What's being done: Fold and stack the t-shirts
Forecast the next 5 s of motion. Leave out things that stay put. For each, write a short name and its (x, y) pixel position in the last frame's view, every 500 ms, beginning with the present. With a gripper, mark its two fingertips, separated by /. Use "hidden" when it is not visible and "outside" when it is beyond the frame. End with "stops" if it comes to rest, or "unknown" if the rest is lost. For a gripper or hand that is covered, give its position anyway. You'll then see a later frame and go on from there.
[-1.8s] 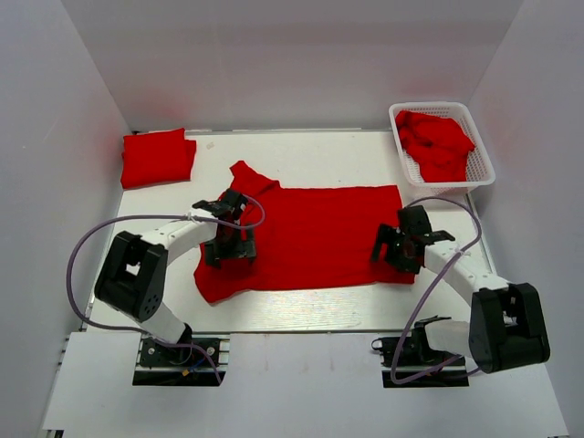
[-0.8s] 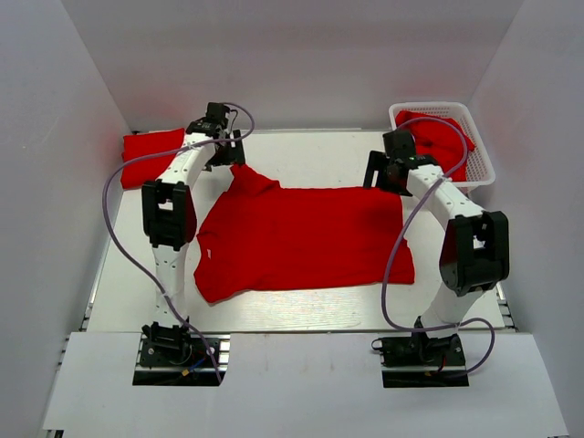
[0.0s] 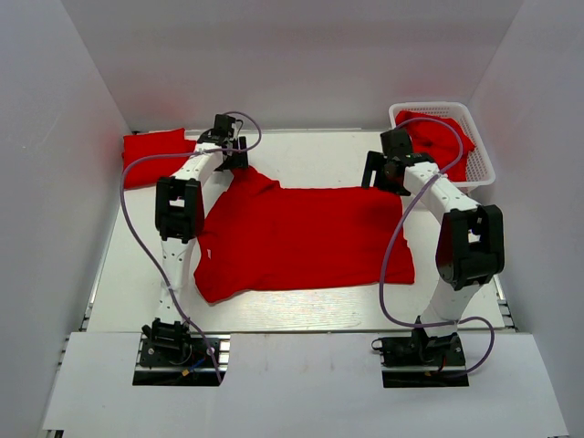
red t-shirt: (299, 236) (299, 236) (299, 236) (299, 236) (299, 236) (298, 235) (297, 234) (298, 236) (298, 244) (298, 250) (298, 253)
robot's left gripper: (223, 170)/(243, 168) (237, 167)/(237, 167) (232, 172)/(232, 172) (228, 169)/(228, 169) (227, 173)/(227, 173) (225, 174)/(225, 174) (222, 169)/(222, 169) (219, 170)/(219, 170) (214, 205)/(214, 205) (210, 235)/(210, 235) (215, 274)/(215, 274)
robot's right gripper: (368, 188)/(395, 192) (369, 189)/(395, 193) (369, 186)/(395, 191) (370, 179)/(392, 191) (367, 180)/(387, 195) (372, 183)/(386, 193) (381, 187)/(381, 187) (383, 196)/(383, 196) (384, 196)/(384, 196) (392, 205)/(392, 205) (397, 225)/(397, 225)

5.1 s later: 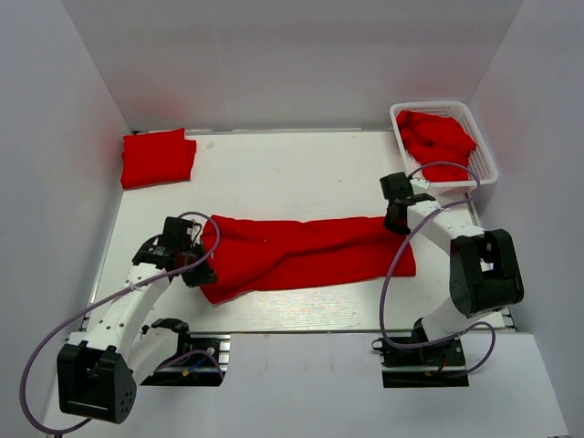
red t-shirt: (298, 254) (298, 255) (298, 255) (298, 255) (297, 257) (296, 259) (297, 256) (303, 244) (297, 222) (288, 217) (284, 222)
robot's left gripper: (217, 279)/(217, 279) (195, 275)/(223, 260) (215, 246)/(240, 235) (227, 241)/(251, 231) (223, 242)/(247, 231) (215, 224)/(240, 214) (212, 256)/(240, 248) (226, 248)/(252, 239) (264, 163)/(285, 156) (290, 152)/(308, 147) (284, 154)/(304, 148)
robot's right gripper: (398, 230)/(398, 230) (392, 218)/(419, 230) (357, 211)/(384, 216) (356, 227)/(382, 230) (387, 256)/(414, 264) (382, 222)/(410, 230) (359, 233)/(385, 236) (352, 245)/(378, 248) (316, 257)/(337, 251) (259, 282)/(274, 269) (278, 279)/(298, 267)

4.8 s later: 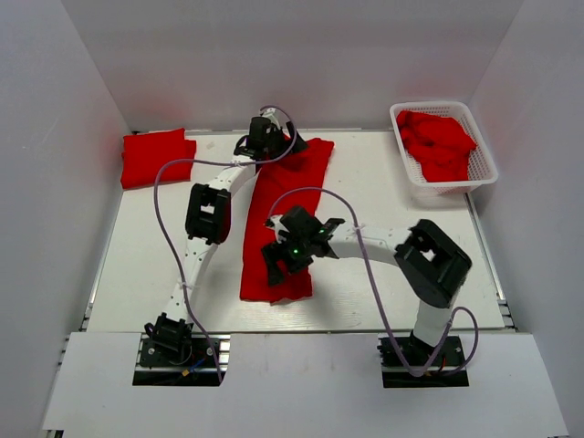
red t-shirt: (284, 222) (284, 221) (284, 221) (284, 221) (284, 221) (284, 221) (284, 221) (283, 226) (283, 229) (283, 217) (282, 206)
robot's left gripper: (288, 152)/(306, 146) (261, 126)/(287, 122) (212, 249)/(241, 243) (222, 295)/(250, 288) (221, 296)/(250, 289) (227, 297)/(252, 291) (251, 292)/(251, 292) (244, 302)/(244, 302) (249, 297)/(249, 297) (252, 260)/(252, 260) (249, 232)/(249, 232)
robot's right gripper: (268, 283)/(287, 271) (289, 264)/(312, 252) (309, 276)/(334, 265) (302, 296)/(328, 289) (300, 290)/(329, 286) (301, 291)/(326, 286) (308, 293)/(309, 293) (308, 299)/(308, 299) (313, 306)/(313, 306) (311, 268)/(311, 268) (308, 228)/(308, 228)

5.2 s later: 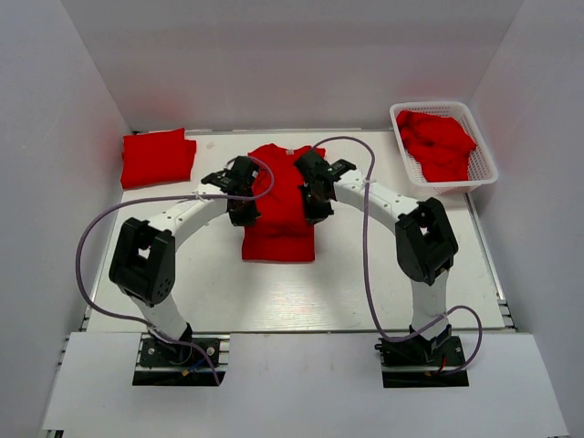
robot's left gripper: (251, 224)/(251, 224) (252, 214)/(252, 214) (243, 204)/(263, 200) (227, 204)/(255, 199) (224, 248)/(251, 244) (232, 242)/(258, 238) (233, 247)/(258, 244) (234, 246)/(259, 242) (252, 249)/(252, 249) (246, 252)/(246, 252) (245, 241)/(245, 241)
robot's right gripper: (310, 224)/(310, 224) (312, 216)/(312, 216) (305, 206)/(323, 205) (307, 207)/(332, 202) (306, 245)/(331, 243) (299, 235)/(325, 239) (297, 243)/(322, 247) (294, 243)/(320, 248) (305, 248)/(305, 248) (312, 251)/(312, 251) (317, 249)/(317, 249)

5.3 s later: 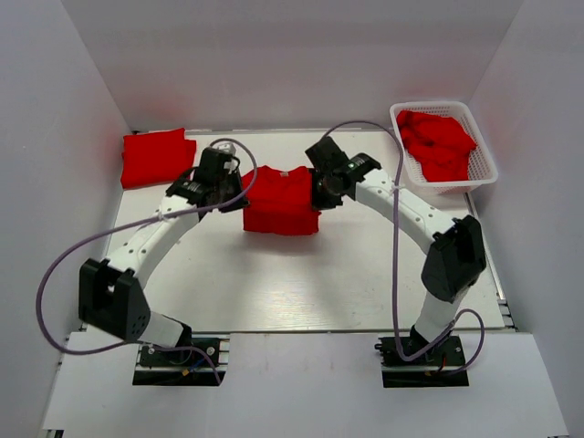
red t-shirt: (281, 202) (281, 198) (280, 194) (280, 194) (280, 194) (281, 194) (281, 193) (281, 193) (281, 193) (282, 194) (261, 169)
robot's left gripper: (246, 203)/(246, 203) (247, 176)/(247, 176) (238, 171)/(260, 166) (231, 170)/(257, 167) (233, 181)/(258, 178) (239, 183)/(260, 180) (238, 180)/(261, 177) (236, 188)/(260, 184) (245, 191)/(262, 189) (260, 192)/(262, 192) (249, 155)/(251, 156)
robot's right gripper: (315, 208)/(315, 208) (314, 181)/(314, 181) (300, 167)/(321, 171) (302, 160)/(324, 160) (284, 177)/(302, 176) (292, 178)/(308, 180) (294, 178)/(309, 178) (303, 156)/(321, 154) (314, 172)/(334, 170) (337, 161)/(363, 160) (360, 170)/(388, 170)

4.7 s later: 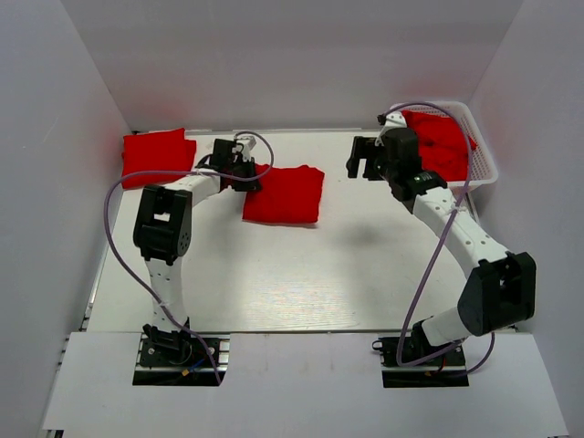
red t-shirt: (283, 194) (246, 159) (202, 148) (183, 143) (166, 138) (164, 147) (161, 149) (161, 153) stops
robot's left gripper: (259, 187)/(260, 187) (234, 130)/(236, 131) (196, 130)/(198, 131) (174, 124)/(176, 124) (154, 113)/(156, 113) (147, 128)/(149, 128) (135, 131)/(137, 130) (119, 146)/(144, 142) (118, 141)/(144, 135) (122, 146)/(148, 137) (208, 179)/(235, 174)
robot's right gripper: (348, 164)/(376, 163) (364, 172)/(394, 173) (369, 174)/(398, 176) (365, 175)/(394, 176) (358, 172)/(387, 174) (355, 168)/(383, 170) (350, 165)/(377, 167) (346, 167)/(373, 168) (339, 168)/(366, 168) (334, 167)/(361, 167) (346, 199)/(373, 200)

